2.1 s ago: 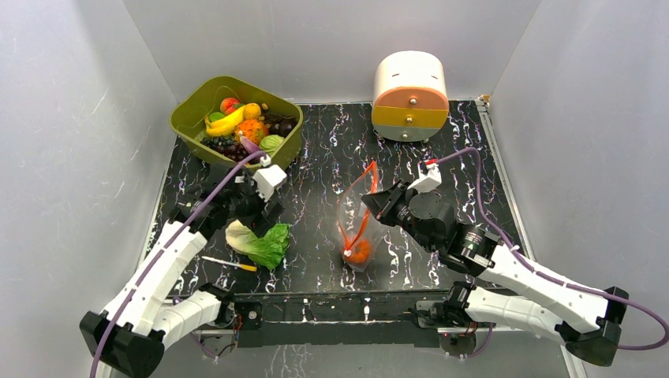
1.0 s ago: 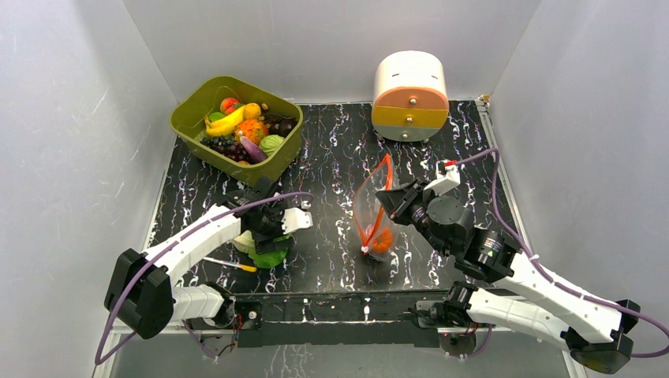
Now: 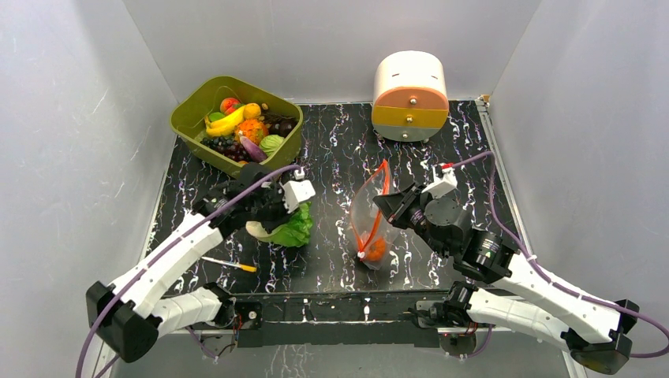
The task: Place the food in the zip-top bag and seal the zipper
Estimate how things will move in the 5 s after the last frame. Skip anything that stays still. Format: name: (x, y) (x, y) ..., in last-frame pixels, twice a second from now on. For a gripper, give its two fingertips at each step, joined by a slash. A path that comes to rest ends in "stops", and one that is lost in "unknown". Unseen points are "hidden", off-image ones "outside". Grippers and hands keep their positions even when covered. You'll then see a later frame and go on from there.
green lettuce head: (283, 226) (309, 198) (315, 171) (312, 179) (309, 183) (306, 187) (307, 189) (309, 189) (310, 190) (311, 191) (302, 183)
clear zip-top bag with orange zipper: (372, 215) (365, 219) (350, 217) (332, 223) (336, 223) (341, 224) (347, 222) (349, 223) (351, 223) (352, 225) (339, 219)
small orange pumpkin: (373, 249) (367, 250) (350, 250) (332, 251) (333, 253) (336, 255) (336, 253) (336, 252) (336, 252) (336, 252) (330, 242)
robot's left gripper: (288, 218)/(289, 220) (300, 188)/(302, 189) (301, 169)/(302, 170) (297, 178)/(297, 178) (294, 181)/(295, 181) (293, 187)/(294, 186) (296, 187)/(297, 186) (300, 189)/(301, 188) (300, 189)/(301, 188) (300, 189)/(301, 189) (279, 168)/(279, 168)
robot's right gripper: (376, 198)/(376, 198) (369, 203)/(369, 203) (353, 196)/(353, 196) (333, 201)/(333, 201) (334, 202)/(334, 202) (335, 209)/(339, 213) (347, 205)/(353, 208) (339, 179)/(354, 188) (349, 168)/(360, 176) (345, 183)/(347, 184) (323, 175)/(323, 175)

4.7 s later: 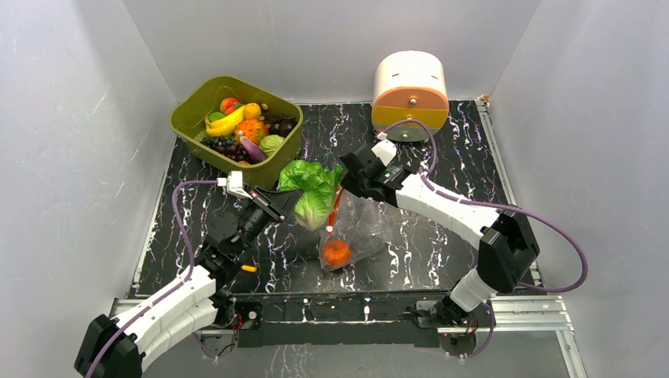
green lettuce head: (311, 191) (295, 177) (286, 171) (289, 176) (296, 182) (303, 188) (309, 195) (312, 208) (311, 222) (308, 229) (304, 235)
clear zip-top bag with orange zipper: (352, 226) (331, 214) (318, 209) (319, 213) (323, 217) (326, 220) (330, 227) (332, 240) (332, 253) (329, 256) (326, 258)
small orange pumpkin: (336, 253) (326, 234) (322, 230) (327, 242) (332, 244) (338, 246) (342, 252) (334, 269) (322, 282) (316, 285) (312, 289)
robot's left gripper: (300, 189)/(301, 189) (274, 165)/(274, 165) (272, 179)/(272, 179) (272, 177)/(272, 177) (274, 182)/(275, 181) (283, 180)/(284, 180) (295, 184)/(297, 184) (306, 192)/(307, 192) (310, 209)/(311, 211) (308, 217)/(309, 219) (308, 223)/(308, 225)
robot's right gripper: (346, 183)/(346, 184) (318, 176)/(318, 176) (312, 191)/(312, 191) (312, 188)/(312, 188) (314, 183)/(314, 183) (300, 176)/(300, 176) (291, 174)/(291, 174) (288, 177)/(288, 177) (292, 190)/(292, 190) (304, 203)/(304, 203) (306, 204)/(306, 204)

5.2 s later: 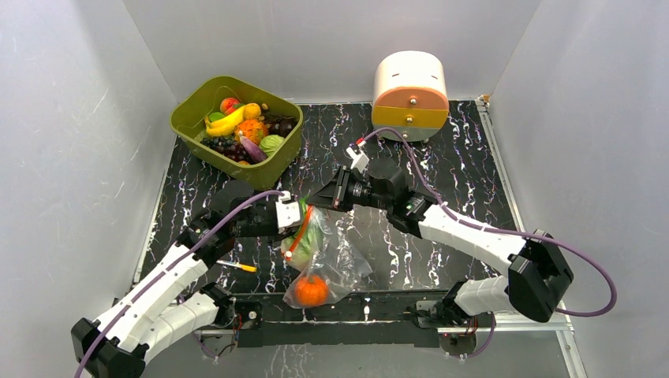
green lettuce head: (303, 237) (312, 238) (320, 238) (323, 230) (323, 226) (327, 223) (329, 221) stops
clear zip-top bag with orange zipper: (325, 259) (333, 252) (340, 246) (355, 242) (359, 241) (365, 237) (364, 227) (362, 217) (361, 212) (361, 207) (362, 203)
small orange pumpkin: (310, 290) (330, 280) (349, 270) (364, 262) (369, 259) (379, 253) (380, 238) (381, 223) (380, 219) (380, 217) (381, 214)
robot's left gripper: (306, 228)/(307, 230) (309, 232)/(310, 234) (312, 228)/(317, 245) (308, 218)/(318, 229) (295, 225)/(306, 227) (316, 227)/(320, 227) (327, 221)/(329, 221) stops
robot's right gripper: (307, 199)/(307, 199) (306, 207)/(306, 207) (313, 206)/(313, 206) (323, 207)/(323, 207) (325, 205)/(325, 205) (324, 207)/(324, 207) (321, 207)/(322, 207) (329, 208)/(342, 201) (327, 216)/(343, 199) (324, 225)/(340, 203) (325, 230)/(339, 205)

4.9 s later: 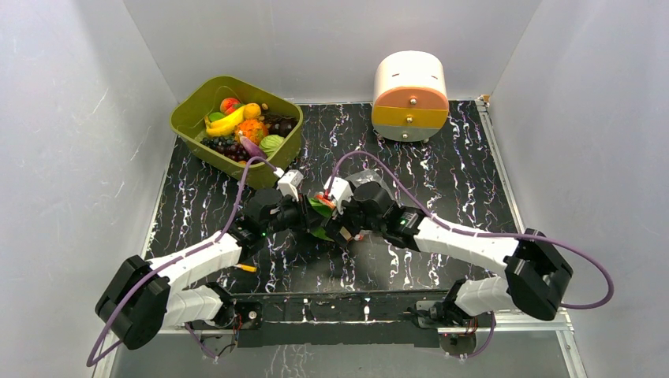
green lettuce head: (332, 218) (332, 218) (331, 218) (329, 209) (327, 188) (327, 175) (328, 174) (330, 175) (334, 181) (338, 185) (343, 188)
clear zip-top bag with orange zipper: (362, 204) (363, 203) (363, 206) (359, 204) (357, 194) (356, 187) (356, 186) (357, 187) (360, 192) (348, 204) (341, 212)
small orange pumpkin: (380, 214) (382, 213) (383, 215) (377, 217) (374, 215) (372, 213) (370, 214) (370, 215) (373, 220) (351, 227) (337, 231)
robot's left gripper: (326, 219)/(328, 220) (328, 218)/(328, 218) (316, 213)/(320, 213) (287, 201)/(295, 198) (311, 207)/(317, 202) (314, 206)/(318, 202) (322, 205)/(326, 200) (316, 203)/(319, 199) (325, 202)/(327, 200) (326, 190)/(326, 190) (324, 183)/(324, 183)
robot's right gripper: (326, 233)/(339, 209) (323, 228)/(338, 202) (331, 219)/(331, 218) (338, 197)/(338, 197) (339, 182)/(339, 182) (344, 178)/(344, 178) (345, 177)/(346, 177) (347, 178)/(348, 178) (347, 178)/(348, 178) (359, 186)/(360, 186) (359, 188)/(360, 188)

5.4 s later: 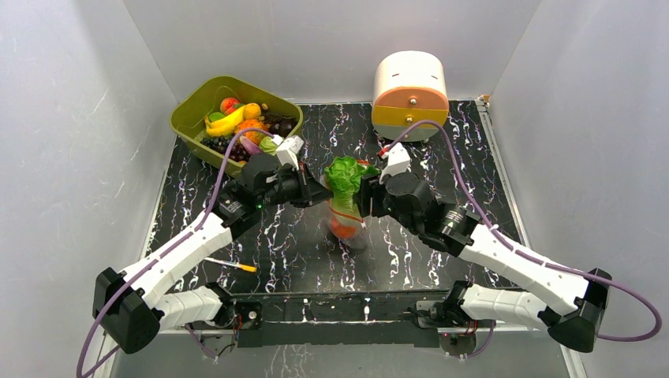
green lettuce head: (346, 189) (342, 201) (339, 214) (341, 219) (341, 219) (342, 219) (342, 216) (365, 208) (369, 202) (369, 205) (370, 208)
clear zip-top bag with orange zipper: (346, 208) (336, 215) (325, 222) (328, 224) (329, 224) (329, 224) (333, 219) (358, 206) (369, 201) stops
small orange pumpkin: (344, 224) (330, 237) (316, 249) (309, 250) (308, 250) (308, 250) (312, 250) (356, 241) (369, 239) (366, 241) (365, 243)
robot's left gripper: (332, 194)/(332, 194) (335, 200)/(335, 200) (343, 195)/(343, 195) (339, 201)/(339, 201) (339, 201)/(339, 201) (339, 201)/(339, 201) (334, 189)/(334, 189) (344, 186)/(344, 186) (346, 189)/(346, 189) (325, 185)/(345, 185) (295, 150)/(323, 153)
robot's right gripper: (355, 195)/(371, 190) (348, 205)/(359, 202) (353, 205)/(360, 204) (362, 204)/(372, 202) (378, 198)/(384, 198) (369, 209)/(374, 209) (371, 186)/(371, 186) (373, 182)/(373, 182) (382, 184)/(382, 184) (382, 185)/(382, 185) (379, 190)/(379, 190)

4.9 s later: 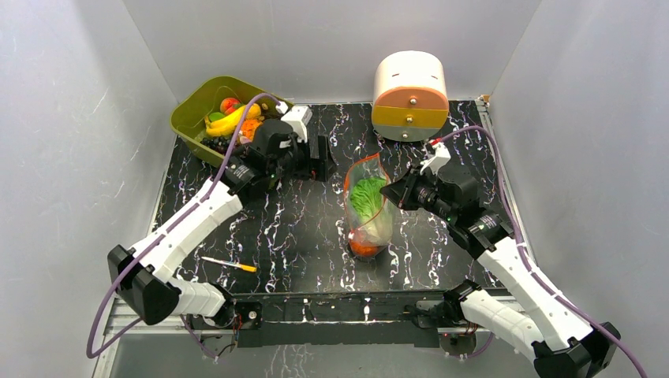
robot's left gripper: (309, 165)/(336, 167) (270, 137)/(294, 137) (240, 120)/(260, 121) (231, 122)/(259, 126) (237, 125)/(263, 131) (240, 124)/(264, 130) (242, 125)/(262, 129) (239, 126)/(258, 129) (238, 120)/(248, 121) (226, 121)/(255, 124) (235, 127)/(261, 136)

